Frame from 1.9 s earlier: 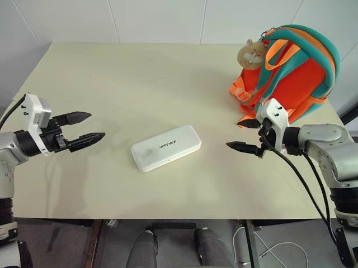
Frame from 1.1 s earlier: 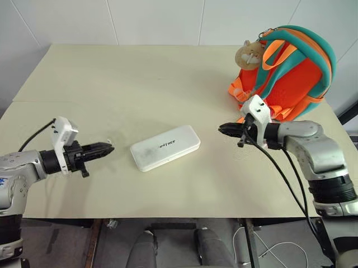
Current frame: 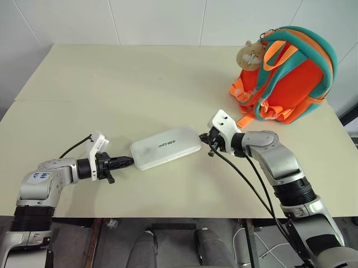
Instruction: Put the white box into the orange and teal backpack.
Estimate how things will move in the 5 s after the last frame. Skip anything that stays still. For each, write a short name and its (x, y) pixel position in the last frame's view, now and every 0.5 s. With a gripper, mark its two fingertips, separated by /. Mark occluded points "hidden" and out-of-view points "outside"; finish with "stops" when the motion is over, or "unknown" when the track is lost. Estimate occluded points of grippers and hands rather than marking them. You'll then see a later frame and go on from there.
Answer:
white box: (166, 147) (170, 163) (174, 171) (174, 171) (174, 171) (174, 171) (173, 170) (173, 167) (170, 167) (164, 153) (155, 131)
orange and teal backpack: (289, 75) (289, 75) (289, 75) (289, 75) (289, 75) (289, 75) (289, 75) (289, 75) (289, 75) (285, 74) (282, 71)
plush hamster zipper charm: (251, 56) (251, 56) (251, 56) (251, 56) (251, 56) (251, 56) (251, 56) (251, 56) (251, 56) (247, 56) (243, 53)
left gripper: (134, 161)/(133, 160) (135, 165)/(134, 163) (138, 169)/(136, 167) (128, 151)/(124, 148) (126, 158)/(118, 154) (143, 159)/(137, 166) (155, 162)/(147, 169) (156, 163)/(148, 168) (152, 165)/(145, 168) (148, 152)/(141, 155) (140, 132)/(133, 136)
right gripper: (199, 137)/(201, 135) (207, 165)/(209, 163) (218, 171)/(219, 169) (230, 166)/(233, 154) (224, 173)/(231, 151) (216, 176)/(222, 154) (210, 176)/(215, 154) (216, 166)/(223, 146) (239, 122)/(259, 109) (252, 86)/(274, 85) (250, 74)/(266, 78)

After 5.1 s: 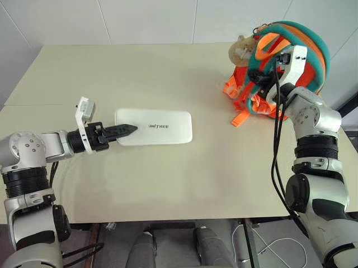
white box: (153, 127) (132, 99) (119, 87) (106, 68) (120, 91) (154, 100) (197, 103) hidden hidden hidden hidden
orange and teal backpack: (282, 70) (263, 78) (220, 104) (222, 116) (226, 113) (226, 112) (224, 111) (223, 113) (222, 113) (219, 113) (218, 114)
plush hamster zipper charm: (243, 52) (218, 65) (171, 106) (177, 127) (183, 124) (175, 120) (175, 118) (169, 121) (171, 120) (170, 115) (163, 100)
left gripper: (138, 128)/(131, 132) (117, 101)/(112, 106) (105, 90)/(101, 95) (89, 76)/(84, 85) (98, 100)/(92, 106) (131, 105)/(124, 108) (181, 102)/(175, 104) (195, 103)/(190, 99) (175, 124)/(169, 104) (168, 127)/(160, 108) (158, 106)/(155, 102)
right gripper: (249, 73)/(263, 77) (227, 74)/(232, 79) (196, 114)/(204, 117) (214, 147)/(220, 145) (217, 141)/(223, 140) (216, 141)/(221, 139) (212, 140)/(218, 139) (207, 142)/(213, 141) (205, 142)/(211, 141) (202, 142)/(208, 142) (200, 142)/(205, 144)

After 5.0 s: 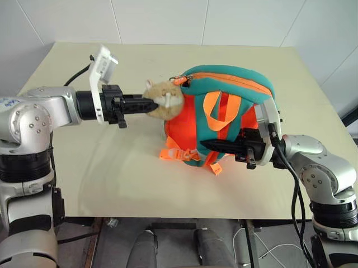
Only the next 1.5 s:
plush hamster zipper charm: (163, 100) (158, 106) (153, 112) (153, 123)
left gripper: (158, 106)/(155, 102) (154, 112)/(148, 106) (150, 118)/(142, 110) (147, 125)/(138, 114)
right gripper: (200, 142)/(205, 144) (205, 147)/(212, 140) (210, 151)/(219, 136) (220, 158)/(229, 130)

